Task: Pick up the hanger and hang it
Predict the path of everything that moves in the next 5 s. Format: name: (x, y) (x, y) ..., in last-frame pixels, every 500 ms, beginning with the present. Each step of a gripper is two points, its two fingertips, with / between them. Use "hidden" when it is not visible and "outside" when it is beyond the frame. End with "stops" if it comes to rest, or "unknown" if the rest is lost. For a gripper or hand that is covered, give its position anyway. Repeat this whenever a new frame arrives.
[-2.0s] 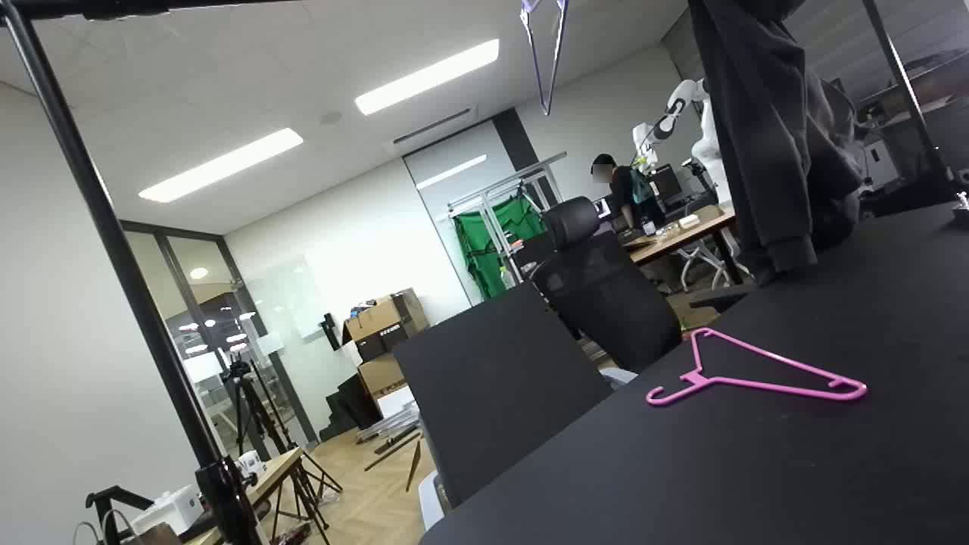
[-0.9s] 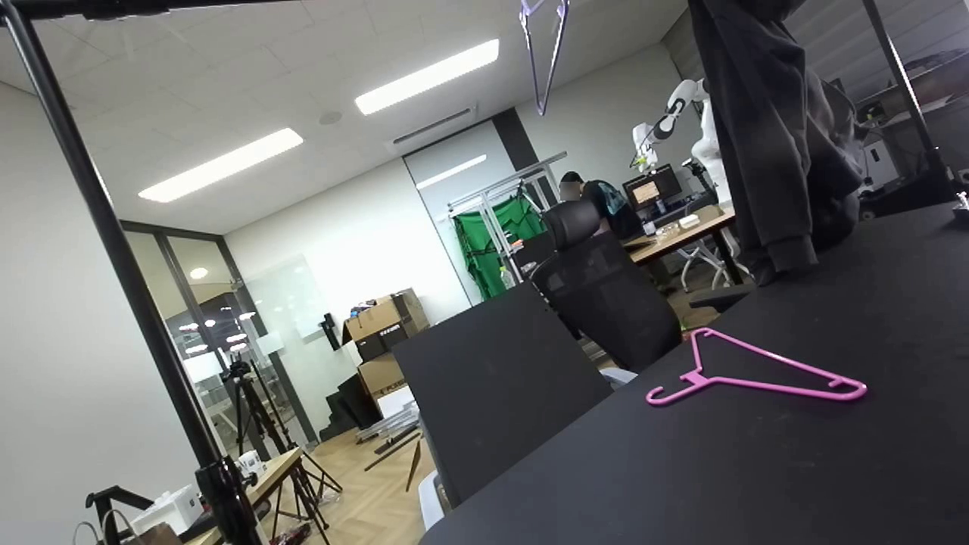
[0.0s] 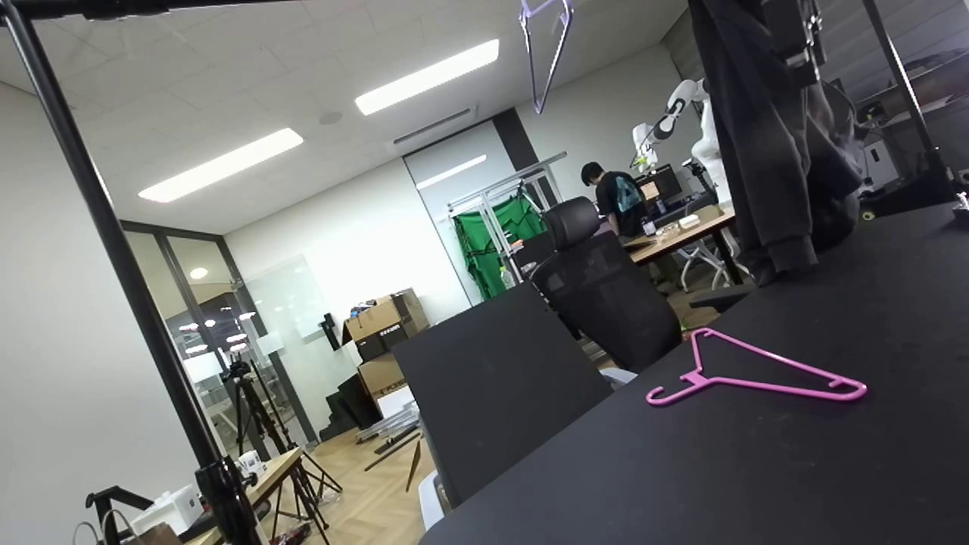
pink plastic hanger: (757, 371) (757, 371) (757, 371) (757, 371) (757, 371) (757, 371) (757, 371) (757, 371) (757, 371) (745, 378) (722, 364)
gripper: (810, 69)/(804, 85) (768, 119)/(740, 141) (765, 123)/(732, 146) (765, 123)/(732, 146) (759, 159)/(724, 184) (732, 247)/(694, 276) (737, 323)/(698, 355) (765, 355)/(724, 387) (768, 380)/(736, 404) (751, 390)/(742, 397) (737, 381)/(733, 384)

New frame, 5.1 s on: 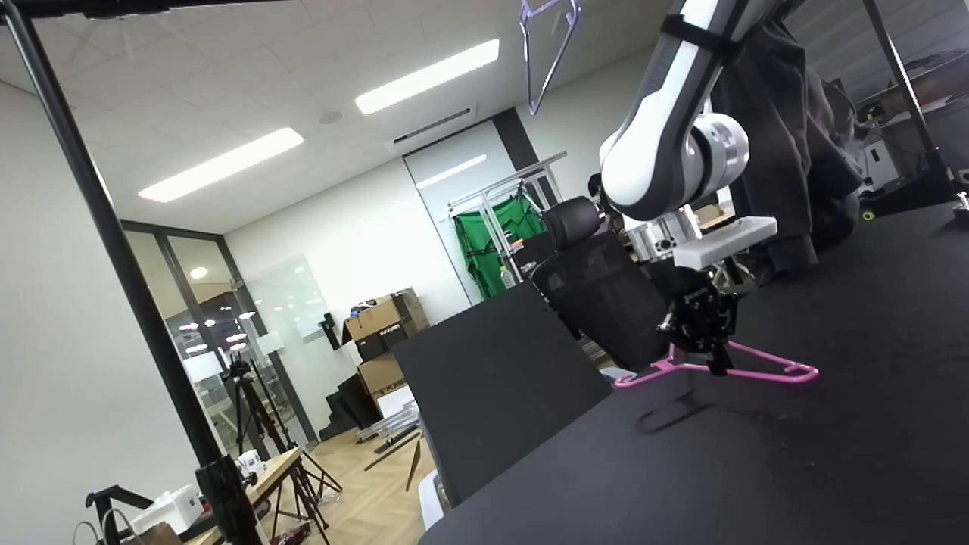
pink plastic hanger: (716, 360) (700, 296) (728, 213) (736, 153) (721, 143) (700, 144) (680, 145) (680, 143) (681, 104) (693, 29) (663, 3)
gripper: (725, 371)/(721, 373) (700, 299)/(696, 301) (736, 212)/(732, 213) (746, 148)/(742, 149) (723, 130)/(718, 129) (689, 137)/(684, 136) (689, 141)/(685, 140) (689, 142)/(685, 141) (691, 101)/(687, 99) (706, 13)/(702, 11) outside

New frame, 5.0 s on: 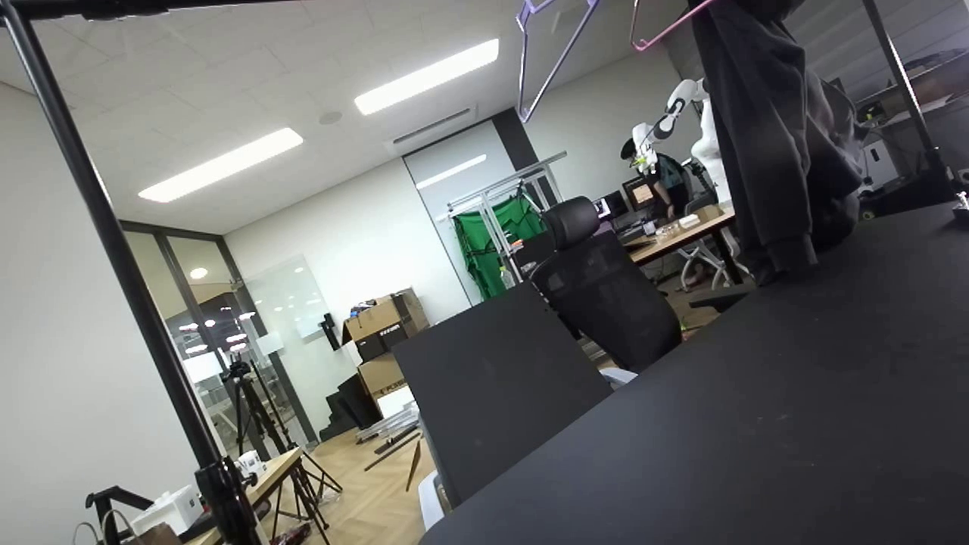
pink plastic hanger: (663, 3) (651, 2) (651, 2) (649, 1) (645, 0) (648, 1) (651, 1) (653, 3) (655, 4) (654, 13) (656, 21)
gripper: outside outside outside outside outside outside outside outside (652, 1)/outside (655, 6)/outside outside

